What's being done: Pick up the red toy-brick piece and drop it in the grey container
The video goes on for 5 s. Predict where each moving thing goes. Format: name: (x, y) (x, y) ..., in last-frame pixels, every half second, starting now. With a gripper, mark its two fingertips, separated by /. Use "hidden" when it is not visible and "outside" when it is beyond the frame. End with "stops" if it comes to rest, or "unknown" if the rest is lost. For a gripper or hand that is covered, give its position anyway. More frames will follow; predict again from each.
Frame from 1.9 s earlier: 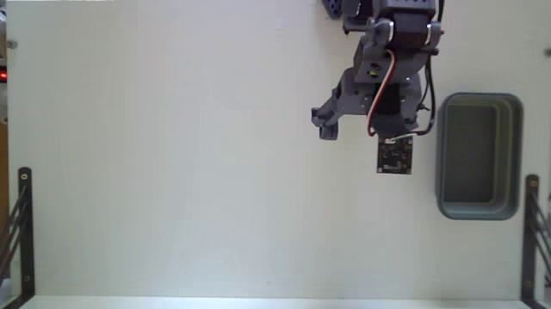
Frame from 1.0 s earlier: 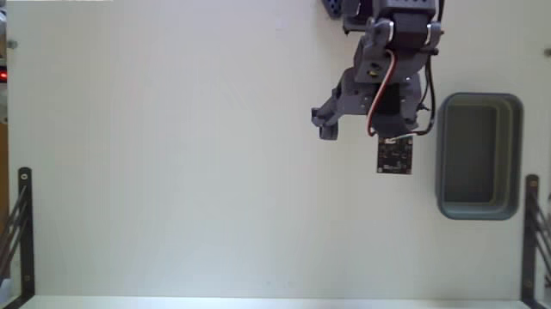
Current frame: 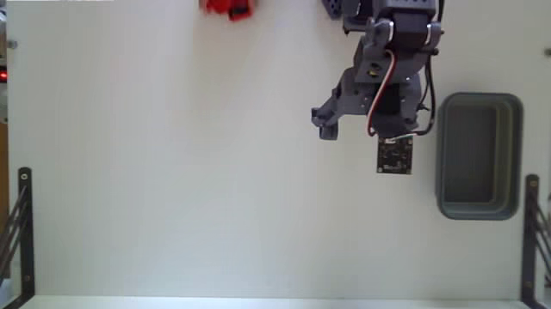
red toy-brick piece: (230, 4) (231, 17) (232, 21) stops

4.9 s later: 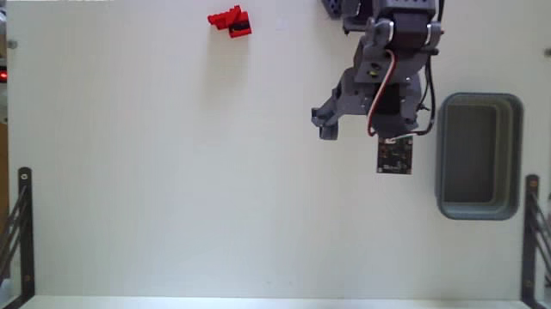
gripper: (374, 131)/(375, 63) (374, 131)/(375, 63) (374, 131)/(375, 63) (374, 131)/(375, 63) (373, 131)/(374, 63) (345, 127)/(360, 63) (315, 118)/(345, 59) (289, 103)/(331, 53) (265, 83)/(319, 45) (246, 59)/(308, 34) (231, 31)/(300, 21)

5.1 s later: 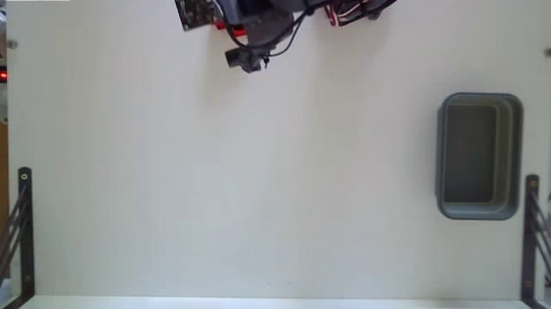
gripper: (229, 26)/(299, 18) (227, 19)/(297, 15) (226, 14)/(296, 12) (226, 13)/(296, 12) (229, 15)/(300, 13) (229, 17)/(298, 16) (231, 19)/(298, 17) (232, 22)/(298, 20) stops

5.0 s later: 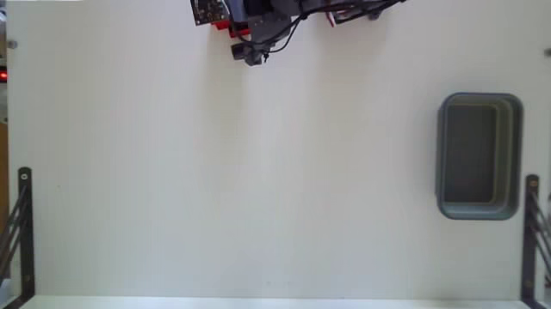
gripper: (233, 24)/(297, 22) (233, 24)/(296, 22) (233, 24)/(296, 22) (233, 25)/(294, 23) (233, 25)/(291, 23) (232, 26)/(287, 24) (232, 26)/(284, 24) (231, 26)/(280, 25) (231, 27)/(276, 25) (230, 27)/(272, 26) (230, 27)/(269, 26)

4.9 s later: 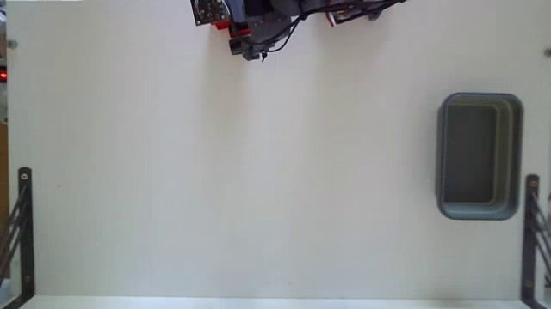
gripper: (230, 27)/(269, 26) (229, 28)/(265, 26) (229, 28)/(261, 27) (229, 28)/(257, 27) (229, 28)/(254, 27) (228, 28)/(251, 27) (228, 28)/(248, 27) (228, 28)/(248, 27) (231, 27)/(251, 26) (227, 24)/(248, 23) (224, 21)/(246, 20)

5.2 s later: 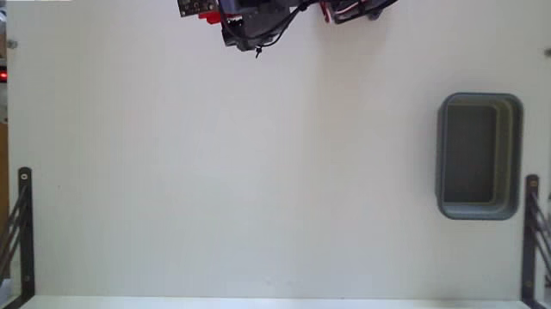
red toy-brick piece: (222, 15) (220, 17) (218, 20) (227, 34) (275, 91) (323, 148) (371, 182) (420, 180) (468, 178) (485, 167) (482, 152)
gripper: (224, 20)/(246, 19) (220, 16)/(243, 15) (219, 14)/(243, 14) (221, 38)/(244, 34) (245, 100)/(264, 87) (311, 166)/(320, 144) (407, 195)/(403, 171) (487, 183)/(474, 161) (516, 172)/(500, 152) (516, 172)/(500, 152) (519, 169)/(467, 104)

